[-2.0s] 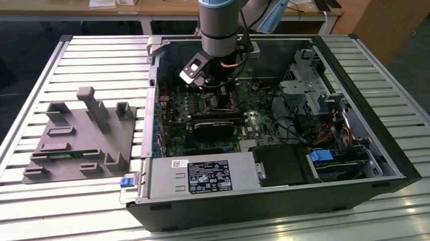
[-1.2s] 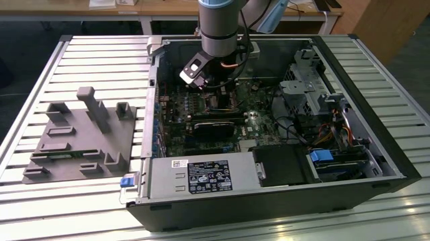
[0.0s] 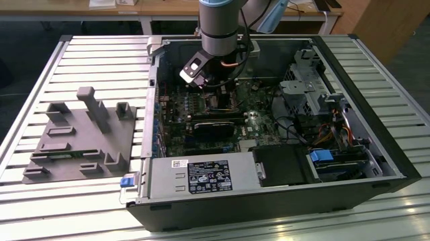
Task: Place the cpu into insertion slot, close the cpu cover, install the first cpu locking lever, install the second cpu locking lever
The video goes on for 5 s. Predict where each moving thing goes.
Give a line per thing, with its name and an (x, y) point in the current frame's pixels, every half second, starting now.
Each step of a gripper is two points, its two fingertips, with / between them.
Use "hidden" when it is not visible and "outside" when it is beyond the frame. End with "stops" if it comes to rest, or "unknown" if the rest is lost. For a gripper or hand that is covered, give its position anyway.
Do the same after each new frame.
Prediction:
gripper: (221, 112)/(219, 98) (221, 110)/(219, 97) (221, 108)/(219, 99) (221, 106)/(220, 101) (220, 103)/(220, 103) stops

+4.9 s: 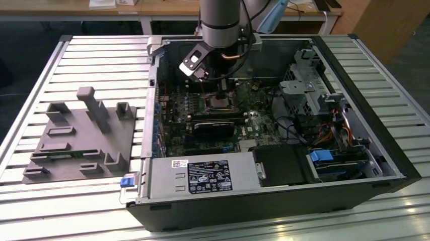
gripper: (220, 101)/(220, 101) (221, 100)/(221, 100) (221, 98)/(221, 98) (221, 98)/(221, 98) (221, 99)/(221, 99) (221, 99)/(221, 98) (221, 96)/(221, 96) (222, 95)/(222, 95) (225, 95)/(225, 94) (225, 93)/(225, 93) (228, 93)/(228, 93)

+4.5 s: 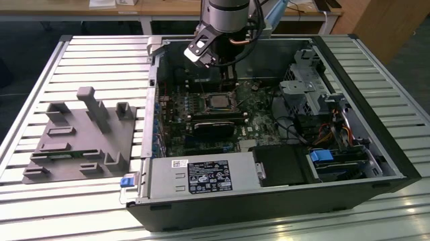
gripper: (225, 93)/(225, 93) (228, 93)/(228, 93) (229, 91)/(229, 91) (232, 91)/(232, 91) (237, 90)/(236, 90) (238, 89)/(238, 89) (243, 89)/(243, 89) (246, 89)/(246, 88) (249, 88)/(249, 88) stops

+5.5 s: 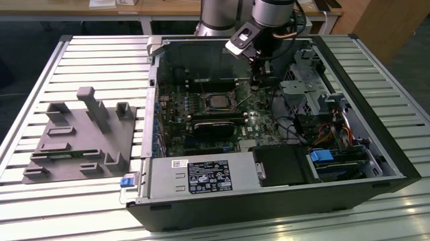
gripper: (253, 88)/(253, 88) (254, 88)/(254, 88) (255, 89)/(254, 89) (255, 89)/(255, 89) (254, 90)/(254, 90) (254, 91)/(254, 91) (253, 91)/(253, 91) (250, 91)/(250, 91) (246, 92)/(246, 91) (243, 92)/(243, 92) (241, 92)/(241, 92)

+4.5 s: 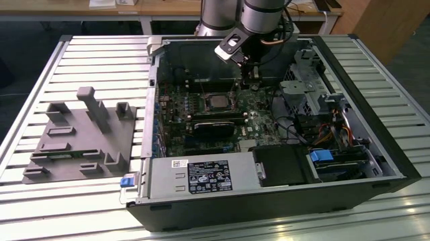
metal CPU socket cover: (236, 93) (235, 93) (234, 92) (233, 92) (227, 96) (219, 102) stops
gripper: (243, 92)/(243, 92) (241, 92)/(241, 92) (240, 92)/(240, 92) (239, 92)/(239, 92) (237, 93)/(237, 93) (236, 94)/(236, 93) (235, 95)/(235, 95) (232, 96)/(232, 95) (228, 96)/(228, 96) (225, 97)/(225, 96) (224, 97)/(224, 97)

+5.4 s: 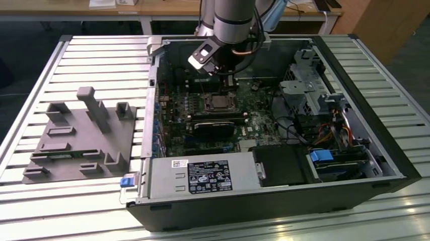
gripper: (223, 98)/(223, 98) (220, 98)/(220, 98) (218, 99)/(217, 99) (213, 101)/(213, 101) (213, 102)/(213, 102) (213, 103)/(213, 103) (214, 103)/(213, 103) stops

